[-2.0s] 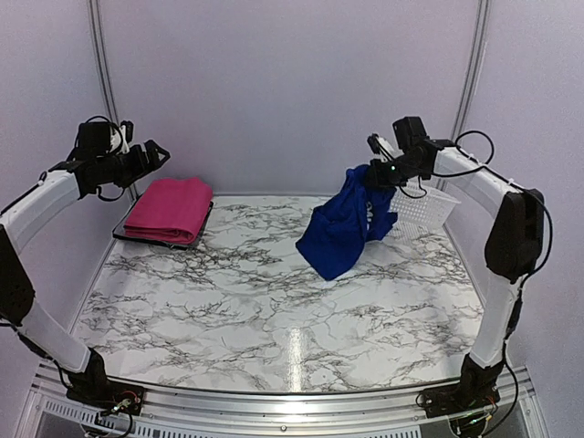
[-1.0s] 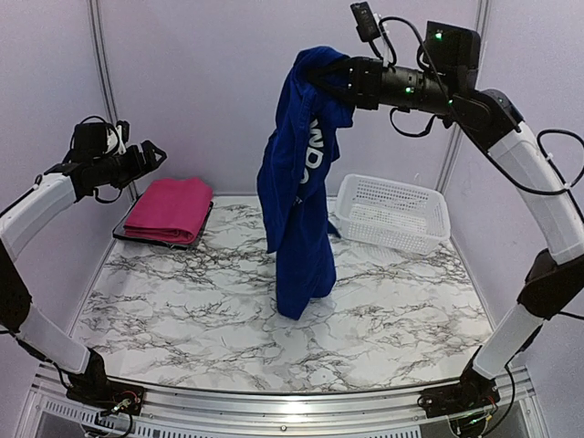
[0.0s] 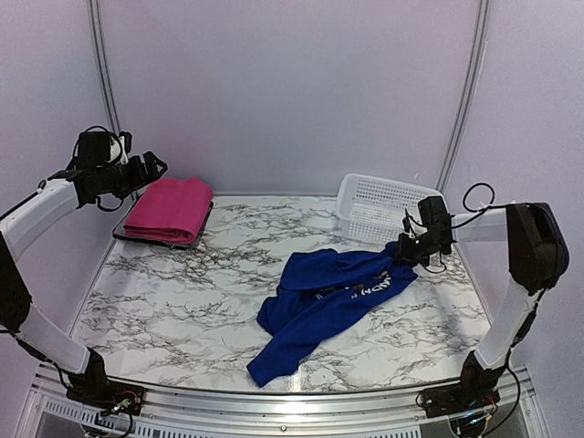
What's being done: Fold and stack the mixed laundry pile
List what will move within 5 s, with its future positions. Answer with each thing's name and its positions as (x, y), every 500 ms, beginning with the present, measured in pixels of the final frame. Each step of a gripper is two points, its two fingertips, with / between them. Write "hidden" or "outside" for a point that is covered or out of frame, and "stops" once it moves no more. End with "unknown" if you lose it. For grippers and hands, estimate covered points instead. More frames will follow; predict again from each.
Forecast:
blue printed T-shirt: (324, 301) (346, 285) (347, 287) (341, 288) (328, 292) (324, 290) (303, 266) (302, 280) (301, 291) stops
robot's left gripper: (141, 181)/(166, 167) (180, 207)/(208, 201) (274, 284)/(297, 292) (263, 302)/(264, 302) (251, 302)/(252, 302) (247, 299)/(247, 299) (216, 247)/(216, 247) (181, 242)/(184, 242) (176, 271)/(197, 279) (190, 295)/(202, 298) (203, 336)/(205, 337)
robot's right gripper: (395, 259)/(395, 259) (401, 222)/(426, 232) (396, 238)/(419, 243) (337, 259)/(354, 255) (268, 282)/(286, 268) (283, 279)/(294, 272) (335, 170)/(335, 170) (416, 175)/(416, 175) (399, 298)/(399, 298) (400, 290)/(400, 290) (411, 289)/(411, 289)

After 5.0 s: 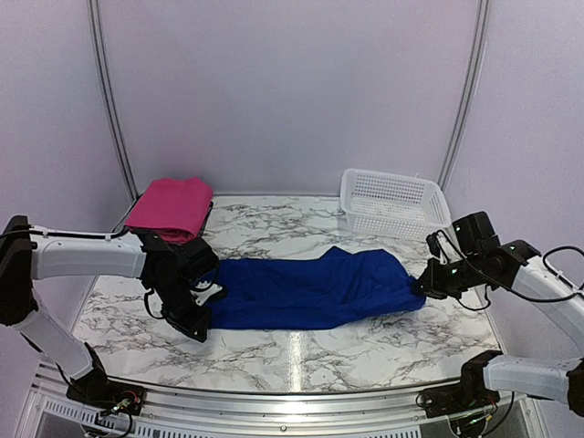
blue printed T-shirt: (303, 291) (305, 291) (305, 291) (305, 291) (304, 290) (300, 286) (292, 275) (288, 266) (290, 245) (290, 196) (286, 180)
white plastic laundry basket: (394, 204) (394, 204) (394, 204) (394, 204) (394, 204) (394, 204) (394, 204) (399, 204) (409, 202) stops
robot's left gripper: (201, 338)/(204, 340) (170, 291)/(189, 291) (188, 303)/(203, 303) (196, 304)/(204, 305) (201, 286)/(201, 286) (202, 269)/(202, 269) (204, 264)/(204, 264) (200, 257)/(200, 257) (195, 237)/(195, 237) (156, 135)/(156, 135) (126, 85)/(126, 85)
robot's right gripper: (413, 288)/(413, 288) (423, 287)/(423, 287) (423, 292)/(423, 292) (423, 292)/(423, 292) (417, 288)/(417, 288) (394, 252)/(394, 252) (318, 208)/(318, 208) (337, 216)/(337, 216) (359, 204)/(359, 204) (406, 95)/(406, 95) (435, 41)/(435, 41)

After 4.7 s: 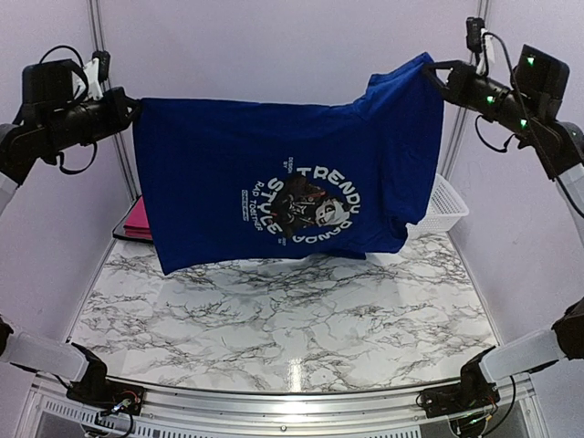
blue printed T-shirt: (290, 173) (283, 187) (270, 143) (276, 143) (278, 227) (274, 269) (275, 276) (277, 281) (279, 287) (279, 293) (278, 297)
robot's left gripper: (139, 106)/(139, 106) (131, 84)/(131, 84) (146, 62)/(146, 62) (145, 91)/(145, 91) (150, 225)/(150, 225) (110, 285)/(128, 261) (139, 279)/(168, 264) (162, 298)/(191, 284) (161, 319)/(184, 302) (142, 339)/(170, 320) (249, 290)/(271, 300)
robot's right gripper: (422, 67)/(422, 67) (412, 50)/(412, 50) (397, 48)/(397, 48) (397, 85)/(397, 85) (399, 216)/(399, 216) (397, 284)/(405, 291) (363, 273)/(376, 278) (355, 290)/(367, 294) (369, 311)/(381, 316) (376, 316)/(393, 322) (377, 304)/(392, 309)

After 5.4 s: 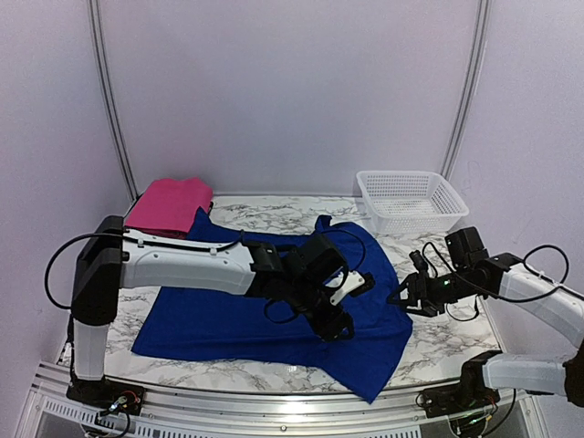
robot's left gripper: (340, 320)/(351, 336) (337, 328)/(346, 340) (332, 321)/(340, 329) (309, 317)/(319, 324) (190, 293)/(214, 279) (131, 354)/(140, 342) (124, 353)/(133, 344) (132, 349)/(141, 339) (134, 353)/(145, 343) (131, 358)/(144, 347) (136, 358)/(143, 352)
robot's right gripper: (388, 300)/(400, 308) (387, 345)/(398, 351) (383, 365)/(393, 368) (386, 363)/(386, 363) (380, 328)/(380, 328) (380, 316)/(380, 316) stops

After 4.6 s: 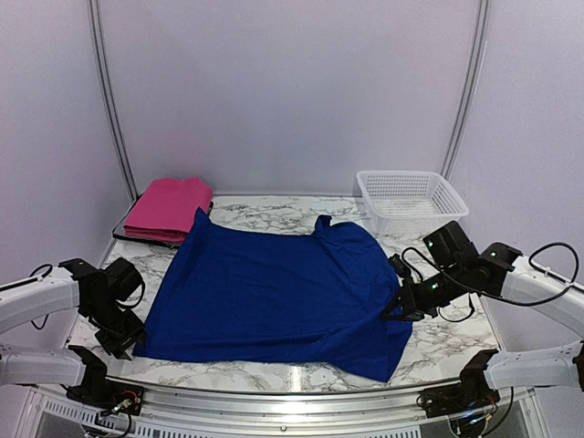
blue printed T-shirt: (278, 296) (278, 296) (281, 289) (283, 279) (283, 280) (283, 280) (283, 280) (283, 280) (283, 282) (282, 284) (280, 288)
robot's left gripper: (131, 357)/(143, 347) (142, 353)/(143, 352) (142, 327)/(142, 327) (141, 304)/(141, 304) (149, 285)/(149, 285) (160, 286)/(160, 286) (138, 280)/(170, 266) (137, 315)/(170, 302) (149, 315)/(179, 301) (168, 308)/(173, 306) (155, 321)/(155, 321)
robot's right gripper: (381, 317)/(381, 317) (381, 316)/(381, 316) (382, 283)/(382, 283) (382, 240)/(382, 240) (380, 240)/(380, 240) (385, 249)/(385, 249) (384, 253)/(402, 254) (381, 320)/(395, 322) (378, 338)/(395, 336) (390, 329)/(390, 329) (395, 337)/(395, 337)

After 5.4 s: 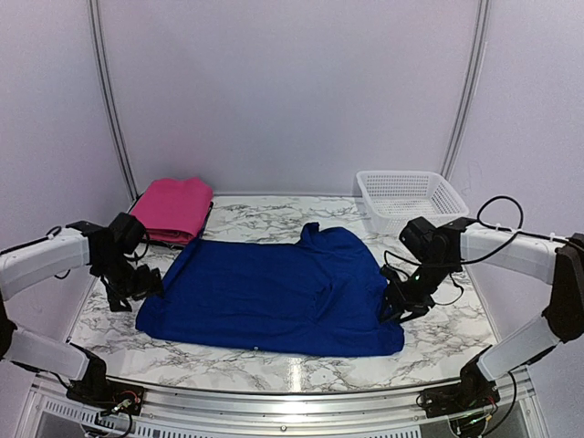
blue printed T-shirt: (274, 296) (274, 296) (274, 296) (274, 296) (274, 296) (274, 295) (274, 295) (274, 295) (287, 306) (295, 310) (295, 310)
robot's left gripper: (131, 308)/(163, 295) (232, 244)/(251, 241) (307, 284)/(320, 285) (311, 291)/(323, 292) (317, 289)/(317, 289) (305, 278)/(305, 278) (272, 275)/(293, 277) (205, 280)/(229, 276) (210, 311)/(235, 309) (170, 313)/(198, 304) (193, 270)/(220, 264)
robot's right gripper: (380, 320)/(395, 321) (365, 282)/(377, 284) (353, 272)/(363, 274) (349, 276)/(358, 278) (351, 277)/(351, 277) (349, 264)/(349, 264) (348, 262)/(357, 264) (352, 288)/(363, 291) (376, 301)/(387, 306) (390, 303)/(404, 311) (379, 273)/(393, 280)

